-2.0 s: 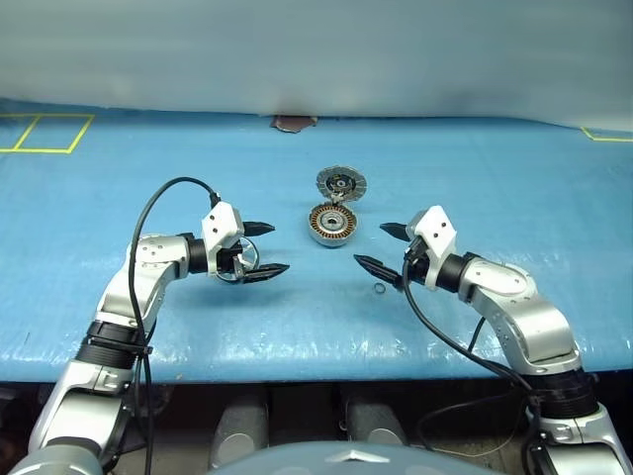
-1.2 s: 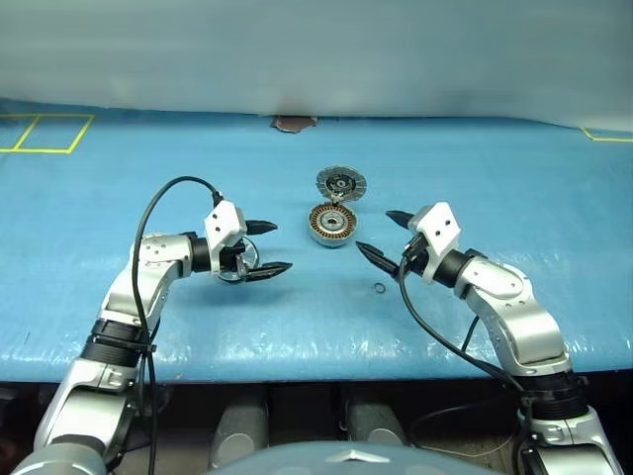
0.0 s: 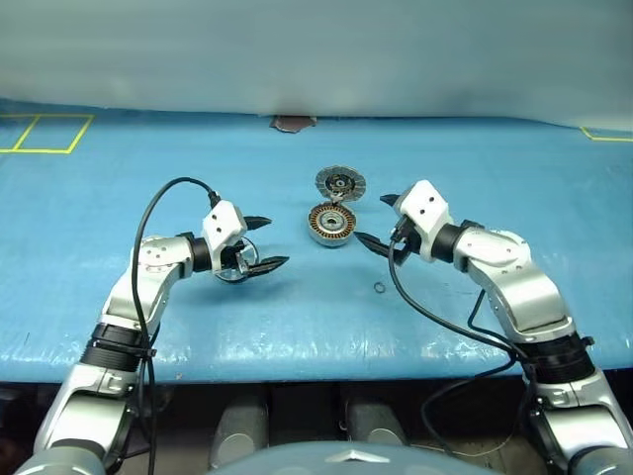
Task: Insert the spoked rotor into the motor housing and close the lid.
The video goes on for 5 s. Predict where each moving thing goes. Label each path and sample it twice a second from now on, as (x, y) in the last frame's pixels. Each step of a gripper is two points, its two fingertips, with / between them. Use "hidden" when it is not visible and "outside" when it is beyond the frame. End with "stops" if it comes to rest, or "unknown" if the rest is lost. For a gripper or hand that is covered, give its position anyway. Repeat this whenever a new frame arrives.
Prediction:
motor housing with copper coils: (332, 225) (332, 225) (332, 225) (330, 224) (315, 235) (283, 264) stops
round motor lid: (340, 184) (340, 184) (340, 183) (339, 184) (326, 195) (295, 221) (284, 220) stops
left gripper: (272, 221)/(289, 257) (259, 223)/(279, 258) (258, 228)/(279, 263) (254, 233)/(276, 267) (243, 229)/(267, 261) (229, 215)/(255, 246) (226, 212)/(253, 244) (240, 222)/(262, 255) (247, 237)/(266, 272) (253, 248)/(269, 285) (254, 248)/(269, 284)
right gripper: (380, 198)/(353, 233) (345, 202)/(332, 242) (334, 208)/(323, 250) (332, 213)/(326, 251) (317, 227)/(312, 255) (288, 258)/(282, 286) (285, 255)/(280, 298) (344, 238)/(325, 275) (370, 258)/(345, 284) (393, 275)/(363, 293) (380, 280)/(371, 287)

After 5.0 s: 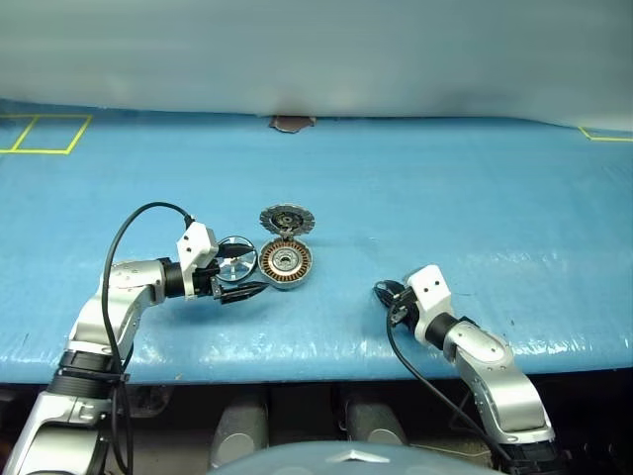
small metal washer: (379, 287) (336, 271) (295, 258) (288, 259) (282, 260) stops
left gripper: (254, 248)/(269, 284) (248, 247)/(264, 282) (243, 246)/(259, 280) (241, 246)/(258, 280) (239, 246)/(257, 279) (238, 245)/(256, 278) (237, 245)/(256, 277) (238, 245)/(257, 278) (238, 247)/(257, 278) (236, 244)/(255, 273) (228, 235)/(250, 262)
right gripper: (383, 281)/(374, 288) (339, 266)/(332, 274) (298, 253)/(292, 262) (295, 251)/(282, 265) (293, 248)/(274, 268) (284, 252)/(278, 258) (281, 253)/(277, 259) (283, 252)/(279, 256) (280, 253)/(276, 257) (279, 251)/(276, 256) (285, 243)/(280, 251)

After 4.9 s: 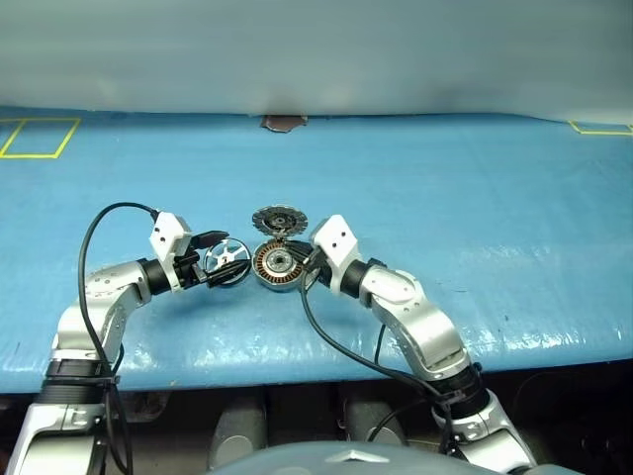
spoked rotor: (228, 262) (228, 262) (228, 262) (228, 262) (226, 261) (228, 260) (232, 256) (247, 252) (265, 245) (274, 248) (277, 252)
left gripper: (229, 235)/(251, 261) (221, 240)/(243, 265) (211, 240)/(236, 254) (214, 241)/(238, 263) (217, 247)/(236, 267) (220, 247)/(238, 266) (226, 247)/(238, 260) (239, 243)/(249, 257) (258, 235)/(264, 250) (269, 236)/(272, 252) (273, 239)/(275, 255)
right gripper: (286, 241)/(283, 246) (276, 253)/(261, 284) (278, 253)/(264, 284) (279, 251)/(263, 282) (280, 248)/(265, 277) (283, 244)/(267, 273) (288, 244)/(274, 272) (301, 250)/(287, 278) (313, 255)/(298, 282) (318, 258)/(304, 284) (321, 259)/(307, 284)

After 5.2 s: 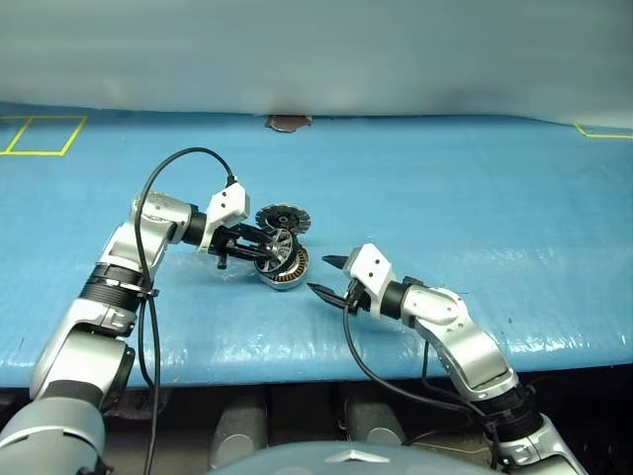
round motor lid: (283, 220) (285, 221) (284, 220) (284, 220) (283, 220) (283, 220) (283, 221) (280, 227) (273, 252) (271, 254) (272, 259)
left gripper: (273, 239)/(275, 256) (273, 233)/(273, 260) (271, 232)/(273, 258) (253, 245)/(261, 270) (250, 245)/(259, 269) (253, 244)/(262, 268) (257, 245)/(267, 268) (251, 243)/(262, 267) (245, 234)/(256, 258) (238, 233)/(250, 257) (235, 229)/(247, 254)
right gripper: (321, 258)/(308, 284) (322, 254)/(308, 280) (322, 240)/(306, 264) (291, 245)/(280, 258) (283, 252)/(279, 256) (293, 226)/(290, 231) (299, 173)/(295, 177) (290, 199)/(286, 203) (277, 234)/(273, 239) (274, 237)/(270, 242) (268, 247)/(264, 252)

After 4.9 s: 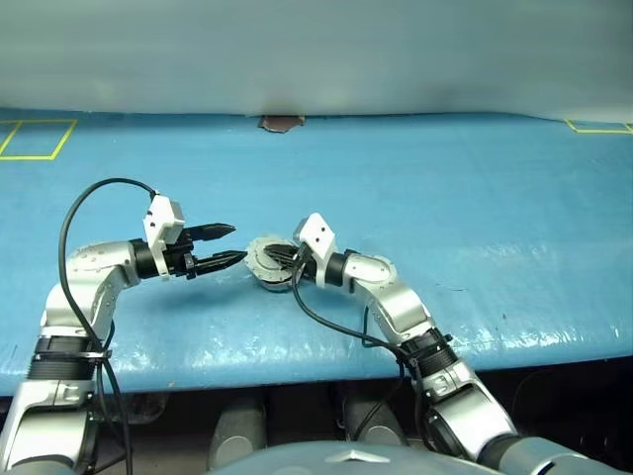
left gripper: (235, 229)/(247, 253) (235, 232)/(247, 257) (239, 239)/(251, 262) (237, 240)/(250, 263) (235, 241)/(249, 263) (234, 240)/(248, 262) (232, 241)/(246, 263) (231, 244)/(245, 266) (233, 245)/(247, 266) stops
right gripper: (268, 245)/(264, 250) (271, 249)/(266, 256) (281, 238)/(266, 254) (282, 235)/(259, 259) (278, 240)/(258, 263) (278, 240)/(255, 270) (280, 241)/(259, 270) (281, 242)/(262, 269) stops

